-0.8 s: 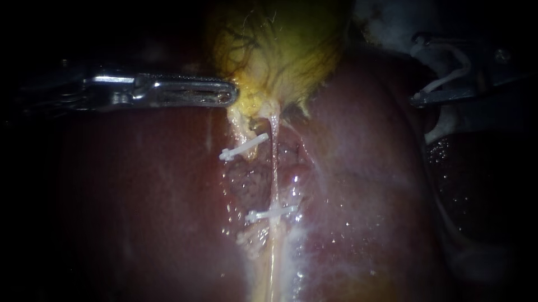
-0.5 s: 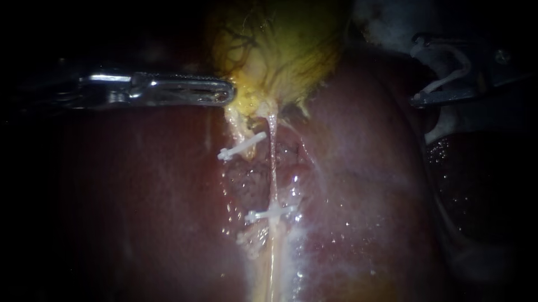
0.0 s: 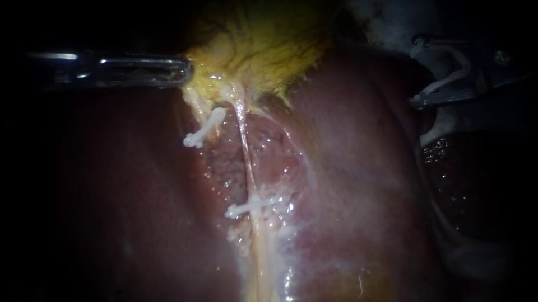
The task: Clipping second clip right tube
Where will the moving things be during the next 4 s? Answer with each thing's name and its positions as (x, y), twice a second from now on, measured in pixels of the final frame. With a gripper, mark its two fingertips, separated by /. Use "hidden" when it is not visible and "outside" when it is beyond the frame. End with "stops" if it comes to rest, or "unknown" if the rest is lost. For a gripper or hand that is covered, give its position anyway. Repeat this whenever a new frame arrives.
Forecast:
white surgical clip: (442, 68) (403, 103) (348, 139) (302, 161) (270, 174) (249, 190) (239, 204) (232, 208) (227, 206)
thin pale tissue tube: (252, 186) (248, 185) (246, 185) (246, 185) (246, 185) (242, 186) (237, 188) (234, 189) (232, 189)
white surgical clip: (205, 128) (197, 127) stops
white surgical clip: (252, 206) (247, 206) (245, 206) (245, 206) (245, 206) (244, 210) (241, 217) (237, 219) (235, 218)
left gripper: (192, 67)/(191, 76) (184, 65)/(182, 73) stops
right gripper: (414, 39)/(413, 104) (375, 77)/(376, 139) (321, 116)/(321, 171) (278, 141)/(275, 189) (246, 158)/(242, 201) (223, 178)/(223, 216) (209, 200)/(215, 230) (200, 211)/(207, 230) (195, 213)/(199, 224)

